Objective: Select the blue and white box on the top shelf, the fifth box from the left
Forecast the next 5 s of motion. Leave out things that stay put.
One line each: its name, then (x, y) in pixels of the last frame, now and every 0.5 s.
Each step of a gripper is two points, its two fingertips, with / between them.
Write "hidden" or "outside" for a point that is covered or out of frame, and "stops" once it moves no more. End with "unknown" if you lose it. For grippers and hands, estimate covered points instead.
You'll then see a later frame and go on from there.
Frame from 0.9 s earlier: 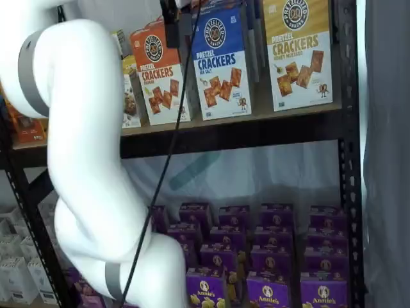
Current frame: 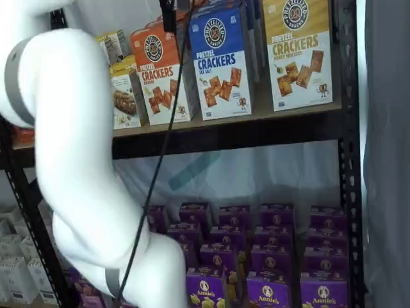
blue and white pretzel crackers box: (222, 64) (222, 64) (222, 64) (221, 64) (220, 64) (220, 64) (220, 64) (220, 64) (216, 65) (209, 68) (205, 81)
robot gripper: (169, 31)/(183, 11) (183, 23)/(192, 8) (195, 28)/(200, 17) (202, 33)/(207, 22) (205, 37)/(210, 26) (204, 42)/(210, 31) (206, 46)/(211, 35) (207, 47)/(211, 36) (203, 46)/(208, 36) (196, 47)/(202, 37) (190, 59)/(198, 49)

